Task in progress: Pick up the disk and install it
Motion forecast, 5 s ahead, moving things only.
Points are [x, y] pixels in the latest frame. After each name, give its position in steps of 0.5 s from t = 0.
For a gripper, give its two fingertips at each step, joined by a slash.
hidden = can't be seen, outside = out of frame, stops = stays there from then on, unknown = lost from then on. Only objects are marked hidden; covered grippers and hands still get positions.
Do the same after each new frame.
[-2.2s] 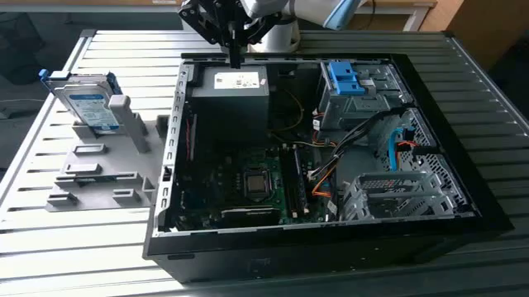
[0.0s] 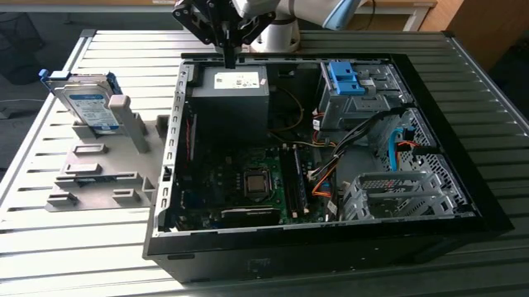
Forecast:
gripper: [234, 66]/[234, 66] [232, 66]/[232, 66] [215, 65]/[215, 65] [213, 64]/[213, 64] [213, 64]/[213, 64] [212, 64]/[212, 64] [208, 63]/[208, 63] [201, 63]/[201, 63] [197, 62]/[196, 62] stops

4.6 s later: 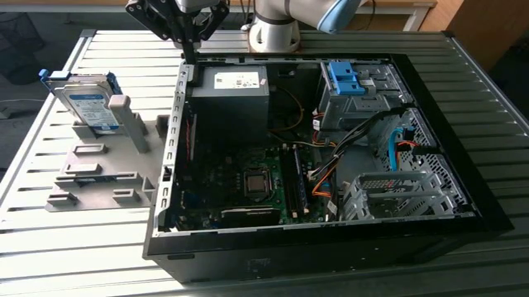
gripper: [197, 62]/[196, 62] [196, 61]/[195, 61] [194, 59]/[193, 59] [192, 57]/[192, 57] [192, 57]/[192, 57] [190, 57]/[190, 57] [189, 57]/[189, 57] [189, 56]/[188, 56] stops

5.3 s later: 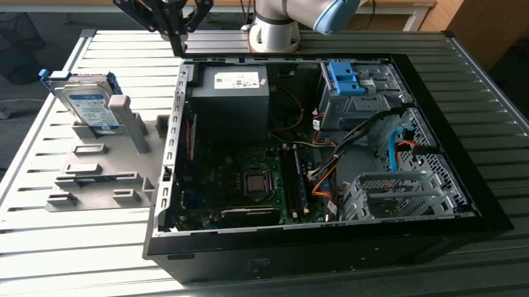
gripper: [184, 54]/[184, 54] [184, 54]/[183, 54] [183, 53]/[183, 53] [182, 53]/[182, 53] [182, 53]/[182, 53] [181, 53]/[181, 53] [178, 52]/[178, 52] [174, 52]/[174, 52] [172, 51]/[171, 51] [165, 50]/[165, 50] [155, 49]/[155, 49]

